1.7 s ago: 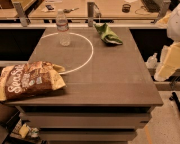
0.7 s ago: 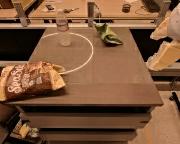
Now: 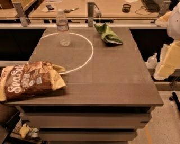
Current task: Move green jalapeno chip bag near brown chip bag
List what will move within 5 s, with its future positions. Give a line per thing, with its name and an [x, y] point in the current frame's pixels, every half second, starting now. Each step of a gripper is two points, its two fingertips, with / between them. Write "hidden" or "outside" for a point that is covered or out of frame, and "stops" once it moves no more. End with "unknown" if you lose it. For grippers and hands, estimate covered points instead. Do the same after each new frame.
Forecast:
robot gripper: [157, 78]/[156, 23] [155, 71]/[157, 19] [146, 61]/[154, 17] [134, 50]/[149, 16] [121, 39]/[145, 16] [116, 39]/[139, 18] [111, 40]/[134, 20] [104, 42]/[128, 23] [99, 44]/[121, 26] [95, 45]/[116, 28] [94, 46]/[116, 30]

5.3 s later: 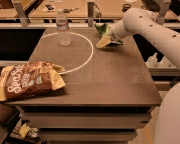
green jalapeno chip bag: [108, 35] [107, 34] [106, 33] [105, 33] [107, 34] [110, 35] [112, 37] [117, 38] [121, 41] [122, 44] [117, 48]
robot gripper: [98, 46]/[117, 32] [102, 43]/[112, 34] [104, 41]/[110, 36] [105, 41]/[109, 37] [107, 40]/[111, 36] [111, 39]/[114, 35] [114, 40]/[117, 37] [119, 42]/[122, 39] [123, 46]/[126, 42] [124, 49]/[127, 45] [121, 53]/[123, 49]

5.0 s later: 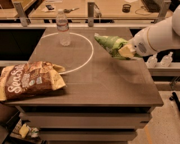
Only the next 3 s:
green jalapeno chip bag: [117, 48] [113, 54] [110, 63] [106, 67] [102, 72] [97, 78] [93, 84]
robot gripper: [121, 53]/[123, 49] [117, 60]/[120, 55] [114, 69]/[117, 64] [111, 73]/[114, 67] [107, 77]/[115, 66] [102, 82]/[119, 64] [98, 87]/[122, 61]

